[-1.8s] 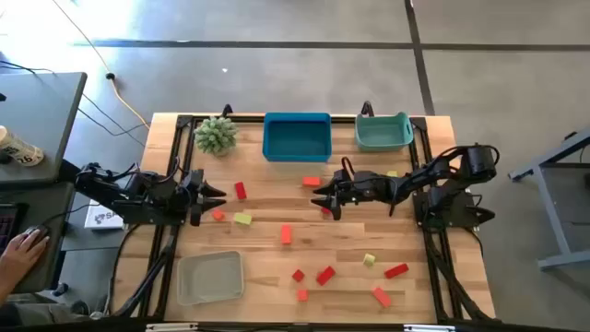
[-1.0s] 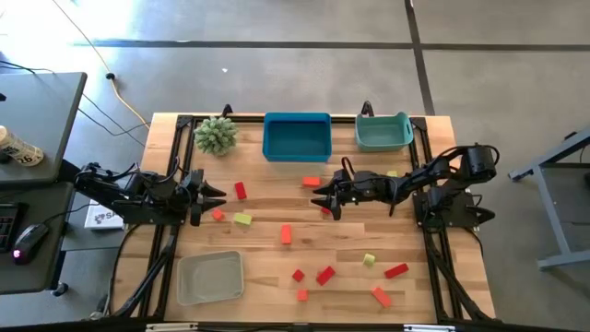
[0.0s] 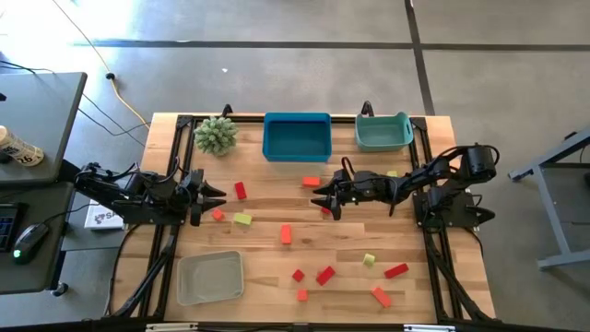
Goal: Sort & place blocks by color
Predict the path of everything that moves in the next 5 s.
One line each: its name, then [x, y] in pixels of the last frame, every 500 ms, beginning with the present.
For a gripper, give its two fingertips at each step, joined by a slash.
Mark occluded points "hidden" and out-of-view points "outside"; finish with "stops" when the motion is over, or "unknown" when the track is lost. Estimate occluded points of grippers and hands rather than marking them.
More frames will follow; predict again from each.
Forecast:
robot's right gripper: [310, 201]/[312, 193] [310, 201]/[312, 193] [310, 201]/[312, 193] [310, 201]/[312, 193] [310, 201]/[312, 193] [310, 200]/[312, 193] [296, 184]/[298, 177] [280, 159]/[283, 148] [293, 162]/[296, 150] [304, 159]/[308, 146] [305, 178]/[307, 166]

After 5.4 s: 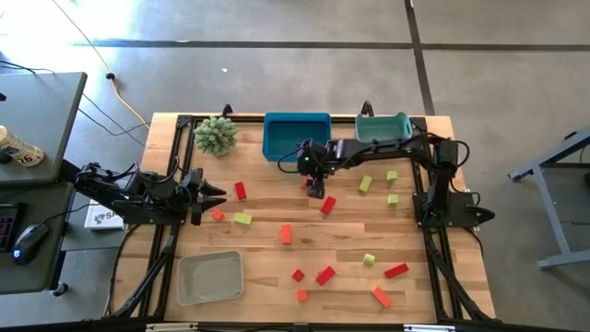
orange rectangular block: [312, 182] [312, 182] [311, 182] hidden hidden hidden [378, 123] [377, 128] [375, 133] [373, 135] [372, 136]
robot's left gripper: [226, 194]/[227, 200] [226, 194]/[227, 201] [226, 194]/[227, 200] [227, 193]/[227, 199] [226, 188]/[227, 193] [225, 184]/[227, 189] [225, 183]/[227, 188] [225, 183]/[227, 188] [225, 183]/[227, 187] [225, 182]/[227, 187] [225, 176]/[227, 181]
robot's right gripper: [307, 185]/[308, 173] [310, 190]/[312, 179] [310, 189]/[312, 184] [307, 184]/[310, 180] [334, 142]/[339, 137] [369, 113]/[375, 110] [374, 121]/[379, 120] [372, 135]/[378, 134] [372, 136]/[378, 134] [370, 137]/[377, 135] [368, 139]/[379, 136]

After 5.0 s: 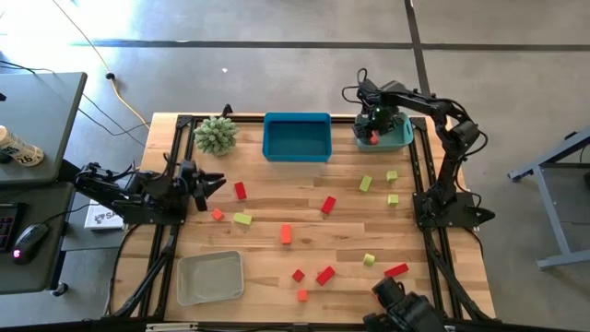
green rectangular block: [242, 219] [242, 219] [242, 219] [242, 219] [242, 219] [242, 219] hidden hidden hidden hidden [254, 192]
robot's left gripper: [225, 176]/[227, 181] [221, 167]/[222, 174] [218, 159]/[220, 166] [234, 170]/[235, 180] [246, 190]/[245, 199] [247, 202]/[245, 214] [247, 214]/[244, 224] [245, 215]/[242, 226] [243, 215]/[241, 224] [244, 216]/[244, 218] [258, 198]/[258, 200]
robot's right gripper: [368, 139]/[379, 136] [364, 129]/[376, 126] [356, 125]/[367, 123] [347, 130]/[358, 126] [344, 134]/[355, 130] stops

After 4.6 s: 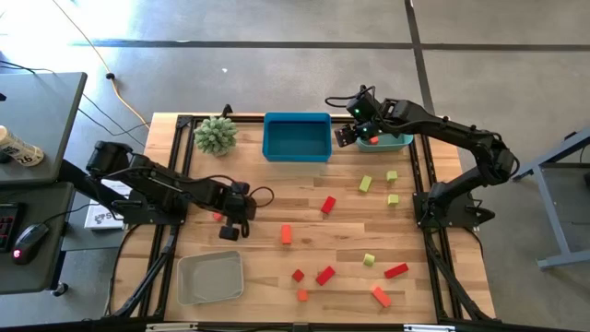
green rectangular block: hidden [254, 192] [261, 169] [267, 147] [279, 128] [297, 118] [301, 126] [303, 136] [304, 141] stops
robot's left gripper: [246, 214]/[246, 216] [261, 192]/[260, 194] [268, 165]/[268, 168] [273, 145]/[274, 148] [279, 118]/[280, 121] [299, 119]/[300, 122] [302, 130]/[303, 132] [300, 129]/[302, 134] [305, 115]/[309, 122] [288, 103]/[292, 110] [273, 116]/[276, 124]
robot's right gripper: [343, 135]/[354, 131] [340, 137]/[351, 133] [336, 137]/[348, 134] [335, 134]/[347, 130] [336, 117]/[348, 113] [338, 115]/[349, 111] [337, 116]/[349, 112] [337, 117]/[348, 112] [330, 129]/[339, 122] [329, 148]/[332, 137] [330, 181]/[328, 169]

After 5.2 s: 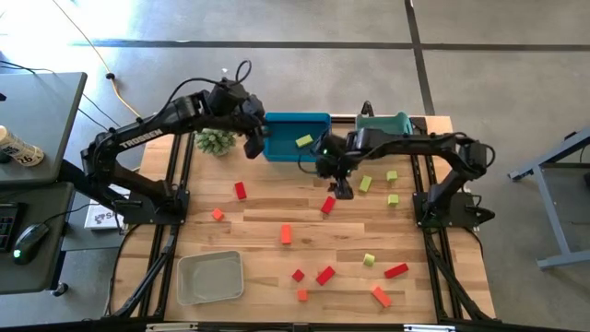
red rectangular block: [328, 205] [328, 205] [328, 205] [328, 205] [328, 205] hidden hidden hidden hidden hidden [283, 160]
robot's left gripper: [270, 126]/[272, 134] [269, 148]/[270, 156] [270, 163]/[272, 171] [270, 167]/[273, 175] [270, 167]/[273, 175] [270, 167]/[272, 175] [270, 164]/[272, 172] [268, 153]/[271, 160] [258, 141]/[264, 149] stops
robot's right gripper: [329, 192]/[326, 180] [332, 203]/[325, 192] [333, 210]/[324, 200] [335, 205]/[326, 196] [334, 204]/[328, 197] [333, 203]/[329, 199] [331, 203]/[328, 198] [326, 201]/[323, 196] [311, 189]/[309, 183] [300, 173]/[298, 167] [292, 156]/[291, 149]

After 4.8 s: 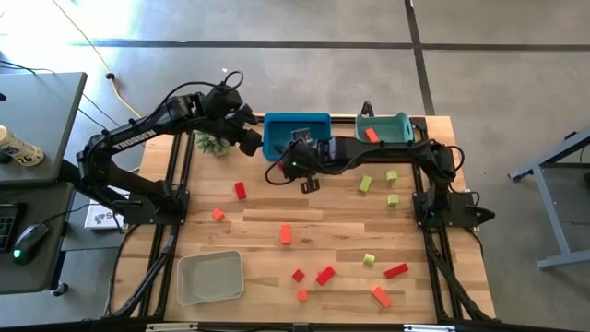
red rectangular block: [284, 163] [280, 154] [277, 146] [277, 145] [276, 145] [275, 145] [264, 172] [243, 215] [227, 249] hidden hidden
robot's left gripper: [255, 140]/[262, 145] [260, 144]/[267, 148] [268, 149]/[274, 153] [269, 147]/[276, 152] [269, 146]/[275, 150] [271, 148]/[272, 149] [256, 174]/[257, 175] [226, 217]/[227, 219] [210, 257]/[210, 260] [209, 263]/[210, 268] [220, 259]/[222, 266]
robot's right gripper: [294, 162]/[293, 156] [288, 149]/[288, 142] [288, 149]/[287, 142] [287, 149]/[287, 142] [284, 148]/[284, 141] [286, 149]/[285, 139] [302, 160]/[303, 148] [313, 164]/[315, 153] [314, 164]/[315, 152] [322, 166]/[323, 154] [337, 167]/[338, 156]

